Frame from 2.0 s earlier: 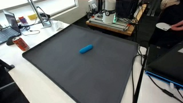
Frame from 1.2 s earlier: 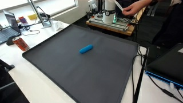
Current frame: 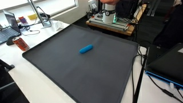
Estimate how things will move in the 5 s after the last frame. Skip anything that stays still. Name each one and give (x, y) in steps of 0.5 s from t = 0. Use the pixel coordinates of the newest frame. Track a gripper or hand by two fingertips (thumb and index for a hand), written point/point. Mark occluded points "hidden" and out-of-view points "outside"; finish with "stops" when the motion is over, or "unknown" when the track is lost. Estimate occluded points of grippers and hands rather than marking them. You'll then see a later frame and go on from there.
white plastic dough scraper: hidden hidden hidden hidden (77, 6) (77, 11) (78, 16) (79, 21) (81, 28) (83, 36) (85, 42)
human hand: (101, 0)/(102, 2) (112, 8)/(113, 11) (124, 17)/(123, 20) outside outside outside outside outside outside outside outside
gripper: outside outside outside outside (74, 2)/(74, 2) (73, 7)/(73, 6) (73, 7)/(74, 7) (76, 18)/(77, 18) (80, 26)/(81, 26) (82, 33)/(82, 33) (83, 39)/(84, 39)

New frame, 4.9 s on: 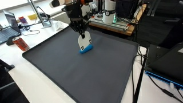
white plastic dough scraper: (85, 41) (85, 44) (86, 48) (87, 51) (85, 54) (85, 55) (88, 51) (91, 47) (89, 43) (84, 42) (77, 41)
gripper: (83, 38)/(83, 38) (85, 42)/(85, 42) (85, 42)/(85, 43) (85, 49)/(85, 49) (84, 51)/(84, 51) (83, 52)/(84, 52) (88, 50)/(88, 50) (90, 44)/(90, 44) (88, 40)/(88, 41) (83, 40)/(83, 40) (74, 38)/(74, 38)

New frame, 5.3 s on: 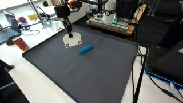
white plastic dough scraper: (72, 40) (73, 38) (74, 37) (77, 34) (79, 33) (79, 35) (80, 38) (80, 39) (80, 39) (80, 38) (79, 37)
gripper: (71, 37)/(71, 37) (71, 36)/(71, 36) (72, 34)/(72, 34) (75, 32)/(75, 32) (77, 31)/(77, 31) (78, 33)/(78, 33) (78, 36)/(78, 36) (79, 37)/(79, 37) stops

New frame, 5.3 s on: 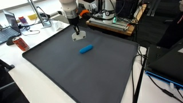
white plastic dough scraper: (79, 36) (78, 32) (77, 32) (80, 34) (81, 36) (82, 38) (82, 40) (85, 40) (88, 40) (89, 39) (89, 37)
gripper: (77, 34)/(78, 34) (77, 30)/(77, 30) (75, 30)/(76, 30) (78, 31)/(78, 31) (79, 34)/(79, 34) (80, 36)/(80, 36) (81, 37)/(81, 37) (83, 38)/(83, 38) (87, 38)/(87, 37) stops

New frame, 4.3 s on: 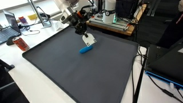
white plastic dough scraper: (89, 40) (89, 38) (88, 37) (87, 34) (83, 30) (82, 29) (82, 30) (83, 36) (83, 42) (83, 47) (83, 49)
gripper: (87, 37)/(87, 37) (87, 37)/(88, 37) (87, 36)/(87, 36) (85, 31)/(86, 31) (81, 26)/(82, 26) (80, 24)/(80, 24) (80, 26)/(81, 26) (80, 32)/(81, 32) (81, 39)/(81, 39) (81, 43)/(81, 43) (81, 46)/(81, 46)

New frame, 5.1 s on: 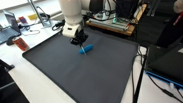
white plastic dough scraper: (83, 50) (84, 51) (83, 51) (83, 52) (82, 52) (82, 51) (82, 51) (80, 51) (79, 49) (82, 48) (80, 41)
small blue dough piece: (81, 51) (81, 51) (81, 52) (81, 52) (81, 52) (81, 52) (80, 52) (78, 51) (76, 51) stops
gripper: (81, 46)/(81, 46) (81, 47)/(82, 47) (81, 48)/(81, 48) (79, 49)/(80, 49) (80, 49)/(80, 49) (80, 48)/(81, 48) (80, 48)/(81, 48) (79, 47)/(79, 47) (77, 46)/(78, 46) (81, 44)/(82, 44) (79, 36)/(80, 36)

